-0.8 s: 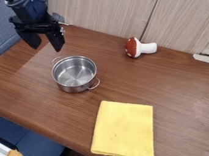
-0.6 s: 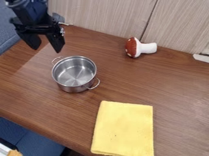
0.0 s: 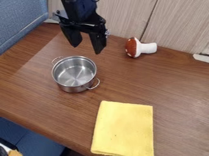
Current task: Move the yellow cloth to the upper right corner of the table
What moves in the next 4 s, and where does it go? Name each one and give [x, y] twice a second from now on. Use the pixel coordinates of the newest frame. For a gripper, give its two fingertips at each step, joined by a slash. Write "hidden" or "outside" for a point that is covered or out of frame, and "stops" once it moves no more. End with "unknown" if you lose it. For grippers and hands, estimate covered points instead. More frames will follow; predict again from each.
yellow cloth: [124, 130] [124, 130] [124, 130] [125, 130] [134, 118] [146, 98] [150, 83] [151, 78] [151, 78]
black robot gripper: [76, 46]/[98, 53] [95, 74]/[113, 91] [101, 98]/[114, 121] [105, 113]/[116, 137] [115, 105]/[127, 126] [128, 87]/[140, 104] [136, 70]/[149, 84] [139, 60]/[153, 74] [137, 48]/[153, 61]

